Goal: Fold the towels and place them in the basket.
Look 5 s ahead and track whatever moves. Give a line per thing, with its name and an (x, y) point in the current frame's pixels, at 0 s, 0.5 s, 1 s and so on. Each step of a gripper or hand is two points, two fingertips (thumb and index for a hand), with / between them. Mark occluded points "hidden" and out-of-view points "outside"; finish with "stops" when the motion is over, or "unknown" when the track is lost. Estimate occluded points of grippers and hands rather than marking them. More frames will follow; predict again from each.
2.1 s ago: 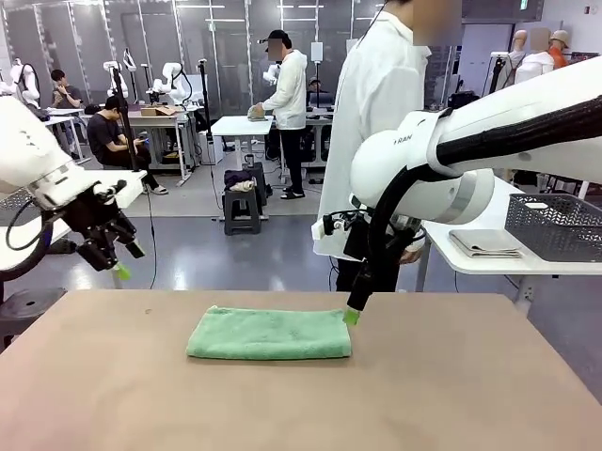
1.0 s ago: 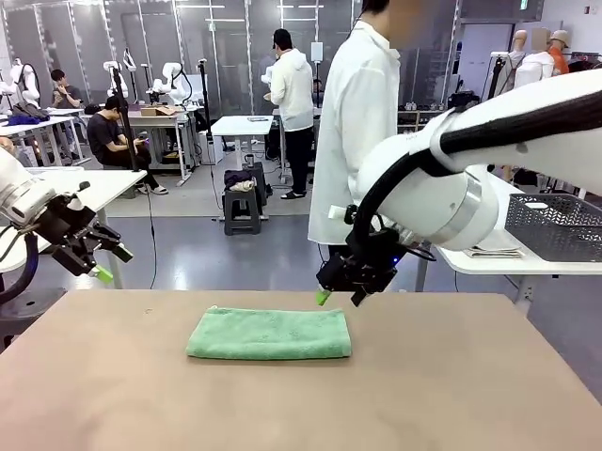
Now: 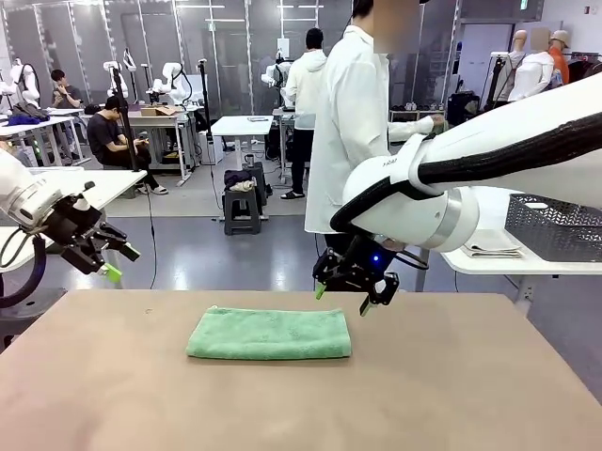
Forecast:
dark green towel: (444, 136) (427, 133) (427, 147) (433, 149) (435, 158) hidden (465, 150) hidden hidden hidden (427, 195)
hand on the right: (441, 117)/(444, 122) (432, 102)/(434, 107) (433, 117)/(436, 122) (441, 116)/(444, 120) (439, 134)/(442, 139) (443, 152)/(446, 157) (459, 132)/(463, 137) outside outside outside outside
robot's right gripper: (360, 313)/(319, 296) (358, 314)/(317, 297) (359, 314)/(318, 297) (358, 315)/(318, 304) (356, 319)/(318, 311) (356, 329)/(319, 322) (354, 336)/(322, 330) (348, 337)/(325, 333) (344, 336)/(332, 334) (338, 336)/(335, 335) (343, 334)/(341, 333)

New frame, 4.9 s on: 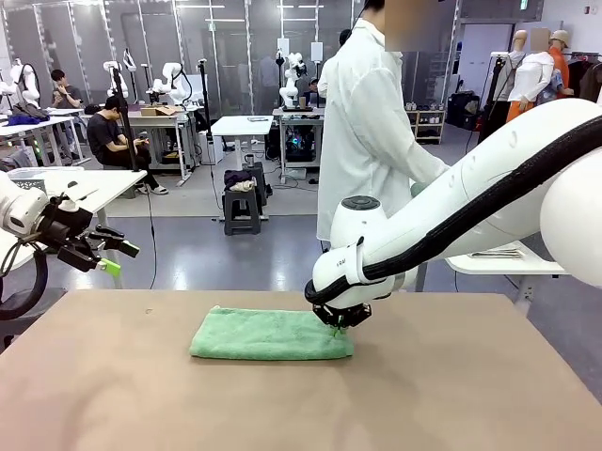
light green towel: (272, 334) (309, 331) (297, 332) (285, 334) (275, 333) stops
robot's right gripper: (339, 335)/(337, 334) (373, 331)/(370, 331) (367, 305)/(364, 305) (319, 295)/(317, 295) (271, 303)/(268, 303) (259, 310)/(257, 309) (261, 315)/(247, 310) (270, 313)/(239, 302) (306, 332)/(272, 321) (327, 344)/(292, 330) (328, 345)/(292, 331)

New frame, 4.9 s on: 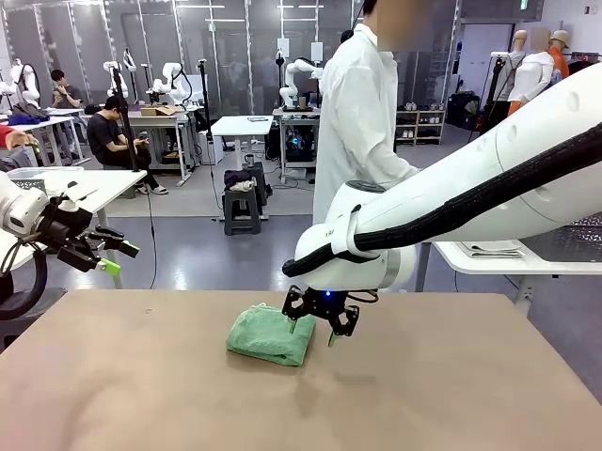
light green towel: (271, 335) (271, 335) (271, 335) (271, 335) (271, 335) (271, 335) (271, 335) (270, 335) (270, 335) (279, 335) (312, 334)
light blue towel: hidden hidden hidden hidden (432, 176) (432, 176) (432, 176) (432, 176) (439, 156) (438, 152) (433, 165)
hand on the left: outside outside outside (499, 244)/(507, 248) outside outside outside outside outside outside (433, 158)/(435, 165)
hand on the right: outside outside outside outside outside outside outside (458, 154)/(464, 158) (451, 124)/(455, 127) (442, 116)/(445, 119) (435, 127)/(437, 131)
robot's right gripper: (328, 344)/(292, 331) (328, 345)/(292, 331) (328, 345)/(292, 331) (326, 341)/(291, 326) (320, 343)/(287, 329) (315, 344)/(291, 333) (310, 340)/(291, 331) (302, 336)/(300, 335) (303, 338)/(301, 337) (303, 338)/(301, 337) (343, 333)/(341, 333)

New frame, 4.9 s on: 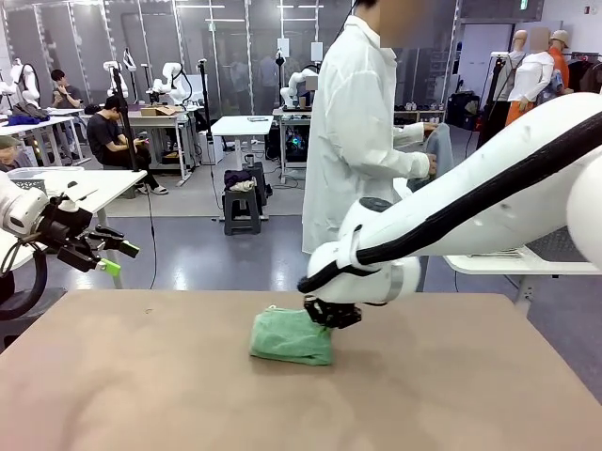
light green towel: (292, 335) (392, 327) (459, 313) stops
light blue towel: (434, 162) (431, 178) (429, 182) (389, 204) (349, 225) (328, 235) (312, 243) (316, 255) (322, 266) (307, 276) (278, 319)
hand on the left: (435, 157)/(436, 163) (427, 163)/(429, 171) (413, 182)/(411, 194) (384, 187)/(383, 196) (356, 191)/(355, 199) (335, 196)/(335, 203) (315, 201)/(317, 209) (306, 211)/(307, 219) (297, 221)/(296, 229) (271, 225)/(270, 233) (220, 234)/(216, 244)
hand on the right: (435, 126)/(438, 130) (432, 132)/(434, 135) (435, 136)/(439, 140) (397, 156)/(399, 161) (359, 176)/(359, 183) (340, 191)/(339, 198) (326, 205)/(324, 212) (342, 220)/(340, 226) (359, 232)/(357, 239) (349, 235)/(350, 242) (347, 238)/(348, 248)
robot's right gripper: (327, 334)/(325, 333) (421, 323)/(419, 323) (485, 305)/(483, 305) (493, 304)/(480, 304) (518, 291)/(487, 289) (564, 271)/(526, 270) (597, 256)/(554, 258) outside/(560, 261) stops

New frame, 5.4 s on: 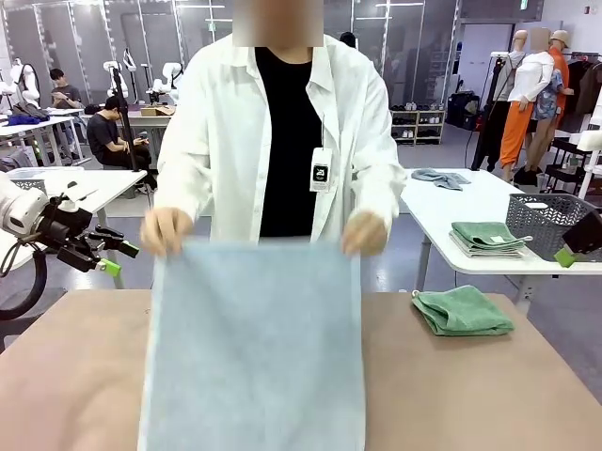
light blue towel: (254, 352) (259, 390) (263, 379) (266, 367) stops
hand on the left: (180, 241)/(173, 253) (212, 308)/(211, 322) (238, 286)/(238, 299) (263, 264)/(265, 275) (317, 250)/(316, 260) (368, 232)/(367, 241) outside outside outside outside outside
hand on the right: (345, 241)/(346, 253) (338, 312)/(340, 325) (350, 291)/(355, 304) (362, 271)/(371, 283) (364, 254)/(369, 264) (399, 215)/(403, 223) outside outside outside outside outside
robot's left gripper: (119, 273)/(137, 255) (119, 273)/(137, 255) (119, 273)/(137, 255) (119, 273)/(137, 255) (120, 269)/(137, 250) (144, 247)/(153, 224) (155, 278)/(166, 246) (153, 299)/(167, 263) (153, 297)/(167, 262) (154, 316)/(166, 278) (148, 377)/(159, 333)
robot's right gripper: outside/(560, 261) outside/(561, 261) outside/(561, 261) outside/(561, 261) outside/(557, 254) (498, 198)/(463, 233) (381, 237)/(376, 290) (364, 266)/(368, 317) (365, 262)/(369, 313) (360, 288)/(364, 338) (344, 337)/(344, 385)

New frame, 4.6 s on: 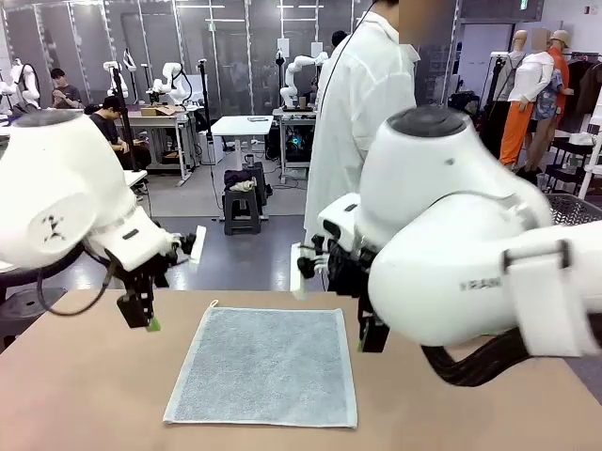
blue-grey towel: hidden (413, 197) (419, 191) (422, 193) (442, 183) (477, 158) (478, 188) (458, 203) (452, 204) stops
hand on the left: outside (423, 176)/(424, 186) (437, 155)/(438, 164) (452, 158)/(451, 166) (474, 149)/(473, 158) (503, 117)/(505, 126) (473, 169)/(471, 178) (438, 200)/(434, 210) (448, 196)/(443, 206) (469, 191)/(464, 201) (481, 193)/(476, 202)
robot's left gripper: (154, 326)/(165, 287) (150, 390)/(161, 345) (165, 418)/(178, 371) (165, 418)/(178, 371) (160, 417)/(175, 371) (166, 427)/(183, 381) (169, 443)/(188, 397) (167, 444)/(183, 402) (171, 437)/(182, 406) (175, 434)/(184, 403) (176, 432)/(185, 401)
robot's right gripper: (358, 299)/(361, 349) (343, 345)/(343, 392) (341, 363)/(341, 409) (341, 364)/(340, 410) (345, 382)/(347, 431) (348, 398)/(351, 449) (346, 402)/outside (343, 404)/(344, 449) (344, 404)/(343, 443) stops

